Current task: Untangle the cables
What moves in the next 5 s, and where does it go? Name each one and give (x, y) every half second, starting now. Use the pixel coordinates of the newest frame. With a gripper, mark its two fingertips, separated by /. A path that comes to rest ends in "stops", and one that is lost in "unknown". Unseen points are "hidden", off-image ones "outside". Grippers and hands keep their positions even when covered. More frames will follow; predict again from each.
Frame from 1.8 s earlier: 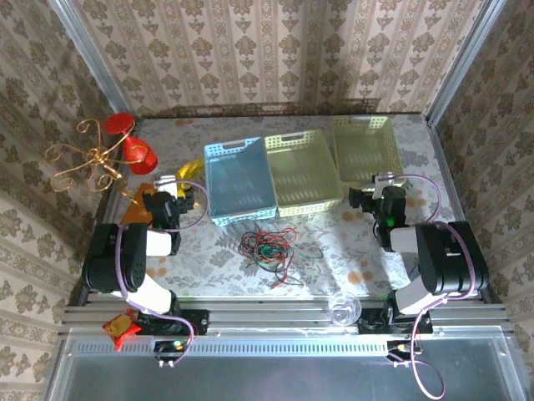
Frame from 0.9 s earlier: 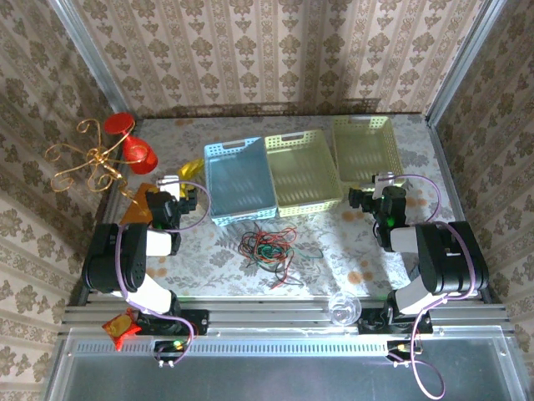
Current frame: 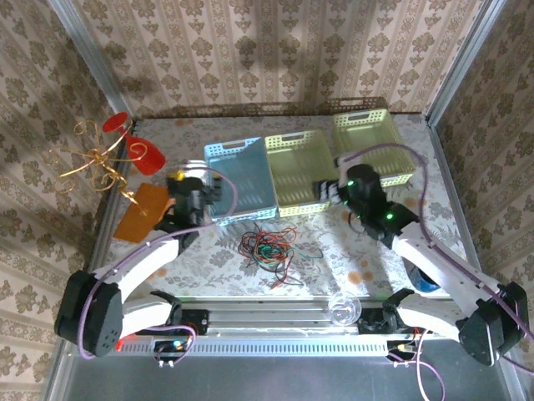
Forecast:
red cable: (274, 239) (274, 239) (281, 230) (300, 208) (319, 186) (321, 176) (311, 173) (304, 172) (303, 176) stops
green cable: (269, 252) (269, 252) (270, 251) (275, 247) (279, 244) (279, 243) (276, 245) stops
robot's left gripper: (178, 175)/(210, 175) (248, 207)/(272, 225) (252, 223)/(273, 243) (258, 233)/(270, 245) (260, 234)/(270, 244) (263, 237)/(263, 237) (260, 225)/(263, 227) (243, 207)/(260, 215) (232, 207)/(253, 214) (233, 211)/(254, 219) (223, 220)/(243, 226)
robot's right gripper: (320, 180)/(346, 175) (287, 241)/(302, 232) (290, 237)/(290, 236) (296, 213)/(297, 212) (334, 174)/(335, 174) (383, 142)/(384, 142) (360, 102)/(361, 102) (310, 151)/(311, 152) (305, 173)/(320, 175) (302, 178)/(320, 176) (266, 242)/(277, 233)

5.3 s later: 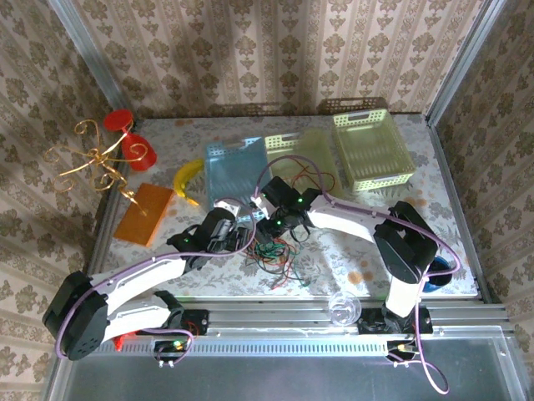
red cable: (275, 258) (276, 258) (277, 257) (277, 257) (276, 258) (275, 258) (275, 258) (275, 258) (276, 256) (287, 243) (310, 214)
robot's left gripper: (222, 224)/(242, 230) (239, 231)/(257, 242) (247, 232)/(264, 243) (246, 231)/(264, 243) (246, 231)/(263, 242) (251, 236)/(257, 239) (253, 237)/(255, 239) (253, 237)/(255, 239) (252, 236)/(255, 239) (250, 233)/(258, 238) (250, 231)/(262, 238)
robot's right gripper: (259, 237)/(270, 228) (281, 244)/(292, 236) (289, 242)/(296, 239) (290, 247)/(297, 243) (290, 247)/(298, 243) (291, 244)/(299, 240) (289, 253)/(295, 249) (289, 254)/(295, 249) (291, 252)/(293, 250) (302, 229)/(302, 229) (331, 198)/(331, 198)

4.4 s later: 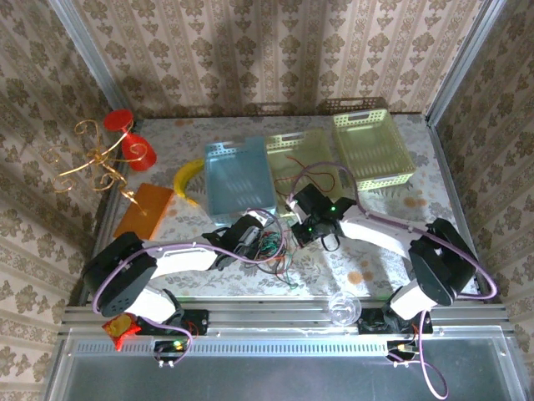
red cable: (282, 249) (305, 220) (328, 190) (342, 155) (321, 133) (302, 160) (295, 173) stops
green cable: (271, 243) (275, 245) (278, 247) (281, 248) stops
robot's left gripper: (249, 234)/(257, 239) (250, 232)/(261, 238) (250, 231)/(262, 238) (248, 230)/(263, 238) (248, 225)/(265, 236) (247, 224)/(264, 235) (246, 224)/(264, 235) (243, 225)/(262, 236) (231, 221)/(253, 231) (230, 228)/(251, 237) (233, 233)/(252, 242)
robot's right gripper: (299, 234)/(299, 234) (324, 204)/(325, 204) (361, 179)/(362, 179) (377, 132)/(378, 132) (353, 104)/(354, 104) (322, 166)/(323, 166) (319, 179)/(328, 179) (296, 203)/(306, 200) (274, 236)/(283, 231) (267, 235)/(277, 229) (276, 242)/(286, 234)

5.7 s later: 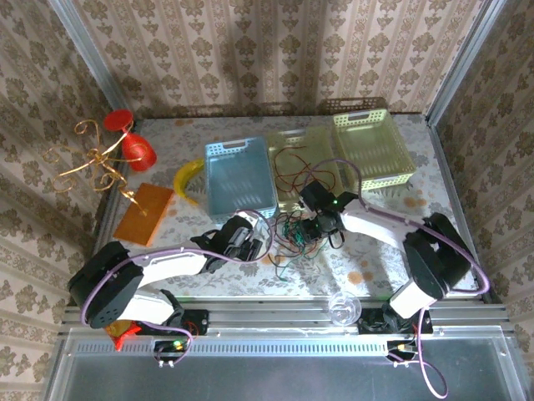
red cable: (296, 240) (295, 240) (295, 240) (295, 239) (293, 236) (295, 227) (303, 205) (322, 179) (338, 142) (319, 157) (309, 181)
black cable: (299, 236) (299, 236) (299, 236) (299, 236) (294, 235) (290, 237) stops
green cable: (290, 252) (290, 252) (290, 252) (290, 252) (287, 247) (289, 246) (292, 245) (295, 245) (301, 254) (301, 259) (300, 261)
green cable: (297, 234) (297, 234) (297, 234) (297, 234) (292, 233) (287, 237) stops
robot's left gripper: (236, 232)/(255, 242) (238, 231)/(257, 241) (238, 230)/(257, 240) (238, 230)/(257, 240) (243, 228)/(262, 240) (259, 218)/(277, 232) (269, 224)/(283, 237) (271, 230)/(278, 237) (266, 230)/(274, 237) (262, 219)/(275, 229) (260, 218)/(274, 228)
robot's right gripper: (308, 235)/(319, 231) (292, 242)/(299, 237) (290, 252)/(297, 247) (287, 253)/(293, 248) (288, 233)/(288, 233) (287, 222)/(288, 222) (298, 189)/(298, 189) (321, 149)/(321, 149) (343, 114)/(344, 113) (305, 134)/(305, 134) (296, 173)/(307, 173)

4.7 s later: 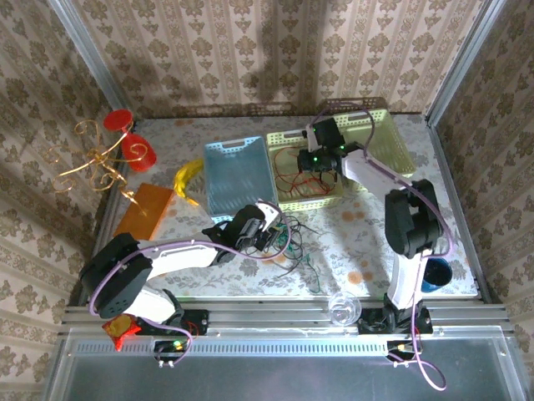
black cable: (286, 232) (286, 232) (286, 232) (286, 231) (284, 229) (290, 217) (294, 211) (290, 222) (285, 226) stops
black cable: (282, 248) (282, 248) (282, 248) (281, 246) (280, 240) (282, 234) (282, 233) (265, 236) stops
black cable: (288, 237) (288, 237) (288, 237) (289, 236) (290, 234) (300, 220) (310, 216) (309, 226) (304, 239) (303, 235) (303, 233)
green cable: (300, 261) (300, 261) (300, 261) (291, 258) (266, 251) (274, 258) (275, 260) (274, 262) stops
green cable: (283, 238) (283, 238) (283, 238) (284, 235) (286, 229) (297, 203) (315, 206) (310, 225) (305, 239) (298, 235) (295, 231)
robot's left gripper: (261, 218)/(275, 228) (260, 218)/(274, 228) (260, 219)/(274, 229) (261, 220)/(274, 230) (269, 226)/(276, 232) (273, 229)/(274, 229) (261, 228)/(269, 234) (264, 203)/(281, 216) (279, 203)/(293, 218) (284, 207)/(296, 224) (291, 212)/(292, 213)
robot's right gripper: (300, 163)/(301, 163) (300, 163)/(313, 162) (293, 236)/(305, 232) (295, 246)/(296, 246) (296, 222)/(296, 221) (315, 184)/(316, 184) (329, 183)/(329, 183) (315, 208)/(315, 208) (295, 220)/(295, 220) (291, 215)/(291, 215) (290, 217)/(290, 217)

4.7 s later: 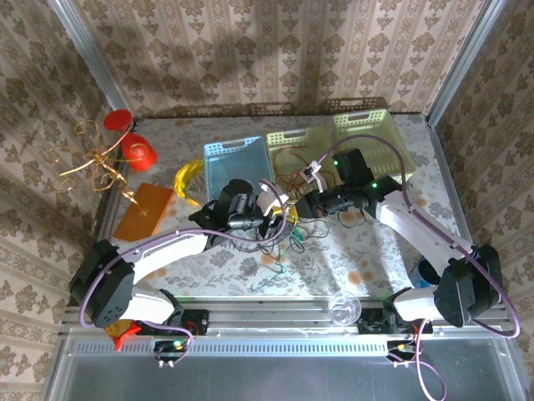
black cable: (286, 226) (286, 225) (285, 224) (285, 224) (285, 223) (282, 214) (264, 184) (251, 179) (249, 188) stops
black cable: (303, 233) (302, 232) (302, 231) (301, 231) (301, 231) (303, 232) (307, 229) (307, 224) (311, 226) (317, 231) (319, 232)
green cable: (295, 233) (294, 230) (293, 228) (292, 226) (295, 228) (306, 235) (314, 233) (314, 228) (317, 229) (322, 233) (324, 235)
robot's left gripper: (286, 209)/(295, 222) (292, 208)/(292, 208) (285, 204)/(285, 204) (286, 203)/(286, 203) (286, 203)/(286, 203) (282, 195)/(283, 195) (248, 151)/(248, 152) (224, 152)/(238, 155) (240, 162)/(266, 178) (286, 208)/(299, 229) (298, 211)/(307, 229)
robot's right gripper: (290, 214)/(291, 214) (291, 219)/(292, 219) (308, 217)/(321, 219) (293, 217)/(307, 218) (298, 218)/(298, 218) (317, 237)/(317, 237) (320, 233)/(320, 233) (320, 223)/(320, 223) (322, 227)/(322, 227) (335, 232)/(335, 232) (335, 236)/(336, 236)

